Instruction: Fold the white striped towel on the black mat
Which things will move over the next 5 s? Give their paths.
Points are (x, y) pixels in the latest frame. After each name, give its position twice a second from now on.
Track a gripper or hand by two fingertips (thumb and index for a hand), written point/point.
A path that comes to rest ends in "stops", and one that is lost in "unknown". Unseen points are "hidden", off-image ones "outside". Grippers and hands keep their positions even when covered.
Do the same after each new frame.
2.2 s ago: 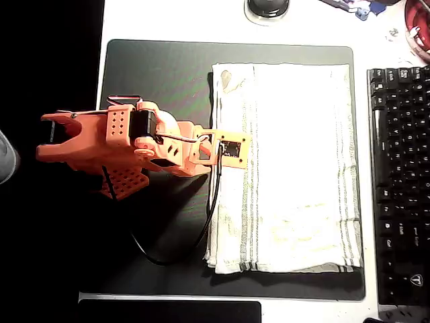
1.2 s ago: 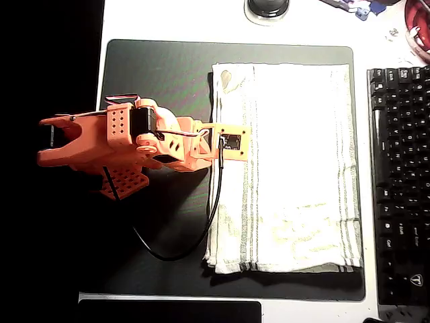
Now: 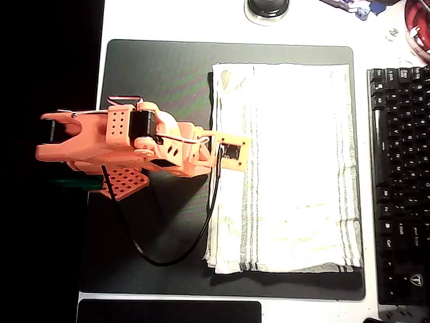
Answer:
white striped towel: (284, 168) (284, 168) (284, 168) (284, 168) (284, 168) (284, 168) (284, 168) (284, 167) (284, 184) (285, 202) (284, 219)
orange robot gripper: (200, 170)/(204, 170) (200, 169)/(205, 168) (211, 150)/(218, 149) (228, 121)/(239, 119) (246, 91)/(259, 89) (263, 80)/(274, 75) (279, 80)/(285, 73) (277, 75)/(281, 72) (278, 136)/(282, 136) (280, 198)/(284, 199) (274, 247)/(279, 251)
operator's hand: outside outside outside outside (39, 277)/(57, 251) (53, 278)/(72, 253) (77, 279)/(97, 256) (57, 278)/(76, 254) outside outside outside

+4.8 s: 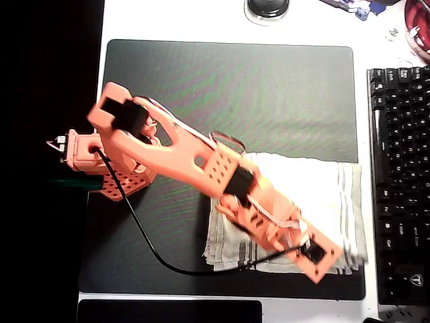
white striped towel: (286, 213) (282, 227) (282, 227) (282, 227) (275, 231) stops
orange robot gripper: (281, 235)/(285, 238) (263, 265)/(271, 271) (248, 233)/(259, 241) (224, 239)/(234, 244) (230, 249)/(240, 255) (288, 246)/(296, 253) (316, 269)/(325, 275) (253, 252)/(262, 259) (207, 245)/(216, 251) (217, 241)/(226, 247) (273, 206)/(284, 210)

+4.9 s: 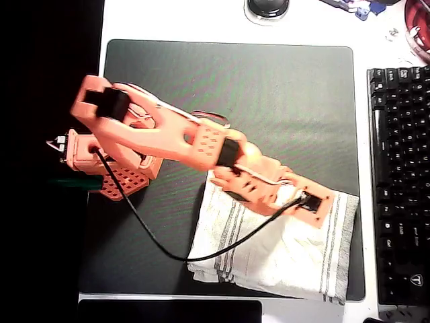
white striped towel: (274, 233) (272, 231) (267, 217) (259, 185) (252, 160) (253, 162) (254, 163) (257, 164) (257, 164) (259, 165) (263, 169)
orange robot gripper: (272, 209)/(283, 213) (278, 197)/(291, 197) (277, 181)/(290, 178) (267, 158)/(278, 154) (257, 142)/(266, 139) (251, 157)/(260, 157) (244, 173)/(253, 175) (244, 181)/(253, 185) (214, 162)/(223, 167) (202, 163)/(211, 167) (218, 191)/(227, 195)

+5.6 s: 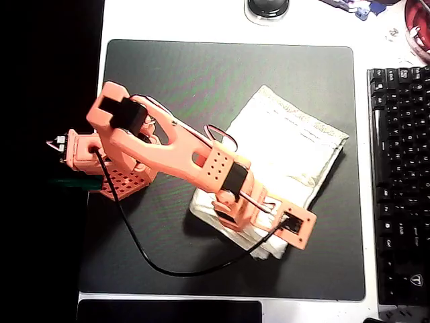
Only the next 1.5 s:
white striped towel: (269, 172) (275, 180) (281, 187) (288, 194)
orange robot gripper: (236, 225)/(245, 229) (264, 207)/(273, 210) (292, 189)/(301, 191) (320, 171)/(329, 172)

